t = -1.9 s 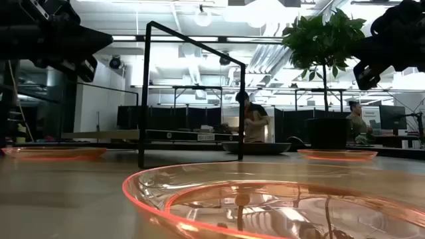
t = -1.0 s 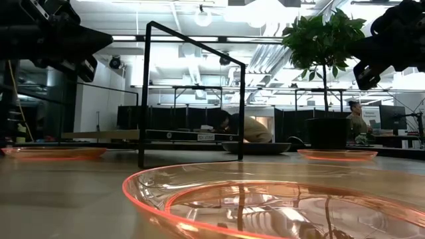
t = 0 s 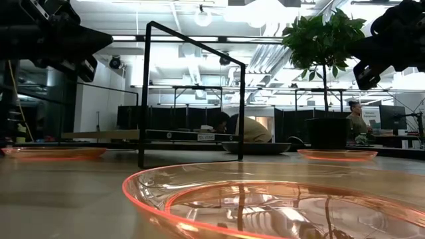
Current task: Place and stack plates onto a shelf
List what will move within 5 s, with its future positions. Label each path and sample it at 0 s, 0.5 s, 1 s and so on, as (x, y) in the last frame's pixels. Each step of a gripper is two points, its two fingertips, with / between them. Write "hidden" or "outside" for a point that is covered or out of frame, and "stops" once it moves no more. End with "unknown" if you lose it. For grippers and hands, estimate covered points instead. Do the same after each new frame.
translucent orange plate: (337, 155) (337, 155) (337, 155) (337, 155) (337, 155) (337, 155) (337, 155) (337, 155) (333, 155) (323, 145) (297, 111)
robot's right gripper: (346, 49)/(346, 49) (346, 49)/(346, 49) (346, 49)/(346, 49) (346, 49)/(346, 49) (335, 23)/(335, 23) (308, 43)/(310, 52) (361, 129)/(382, 132) (367, 161)/(389, 164) (371, 162)/(372, 163) (353, 142)/(353, 142) (332, 109)/(332, 109)

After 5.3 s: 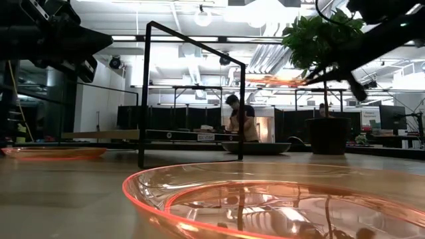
translucent orange plate: (272, 80) (240, 92) (208, 103) (176, 115) (175, 119) (174, 123) stops
robot's right gripper: (301, 84)/(301, 84) (243, 74)/(243, 74) (198, 89)/(198, 89) (194, 106)/(194, 106) (194, 108)/(194, 108) (193, 107)/(195, 111) (221, 94)/(224, 100) (258, 71)/(261, 80) (280, 105)/(288, 112) (278, 146)/(287, 151) (280, 154)/(281, 154)

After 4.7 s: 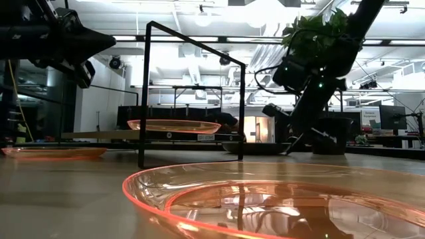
dark grey plate: (256, 148) (244, 141) (197, 126) (149, 111) (121, 119) (116, 123) stops
robot's left gripper: (113, 35)/(113, 35) (114, 31)/(114, 31) (115, 19)/(115, 19) outside outside outside outside outside (122, 13)/(122, 9) (116, 28)/(112, 18) outside
robot's right gripper: (278, 153)/(286, 158) (268, 144)/(268, 144) (228, 97)/(228, 97) (179, 111)/(179, 111) (152, 120)/(152, 120) (153, 121)/(154, 122) (148, 117)/(157, 125) (194, 109)/(204, 113) (219, 75)/(227, 85) (261, 33)/(268, 48) (268, 40)/(274, 54)

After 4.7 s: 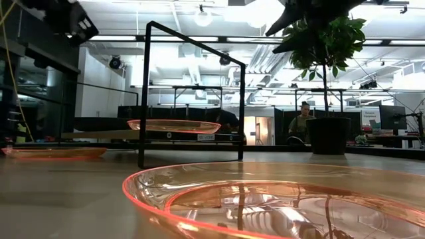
dark grey plate: hidden hidden hidden hidden hidden hidden (135, 72) (128, 93) (122, 105) (121, 109) (120, 116)
robot's left gripper: (66, 23)/(49, 3) outside outside outside outside (104, 32)/(104, 32) (99, 74)/(99, 74) (85, 93)/(85, 93) (78, 104)/(79, 104) (78, 105)/(78, 105) (77, 108)/(79, 107)
robot's right gripper: (266, 36)/(272, 51) (268, 41)/(274, 54) (269, 42)/(275, 55) (268, 42)/(275, 56) stops

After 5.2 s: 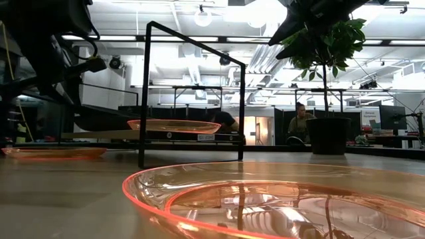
translucent orange plate: (54, 153) (54, 153) (54, 153) (54, 153) (54, 153) (54, 153) (54, 153) (38, 156) (18, 159) (11, 160) (11, 160)
robot's left gripper: (77, 107)/(79, 107) (76, 107)/(80, 105) (73, 104)/(85, 99) (85, 80)/(95, 72) (63, 25)/(56, 6) (31, 102)/(30, 102) (44, 132)/(44, 132) (37, 155)/(37, 155) outside outside (19, 125)/(19, 125)

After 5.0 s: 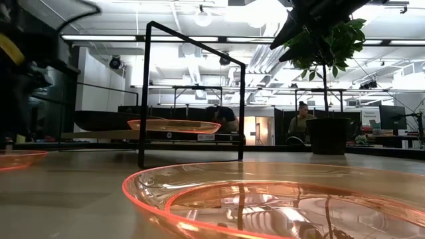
translucent orange plate: (11, 160) (11, 160) (9, 161) (7, 161) (5, 161) (4, 161) (3, 160) (11, 120) (44, 74) (96, 86) (148, 99)
robot's left gripper: (19, 125)/(19, 125) (20, 145)/(20, 145) outside (18, 122)/(8, 118) (38, 134)/(12, 128) (26, 149)/outside (18, 159)/outside (31, 123)/(31, 123) (97, 56)/(97, 56) (148, 68)/(148, 68) (162, 86)/(162, 86)

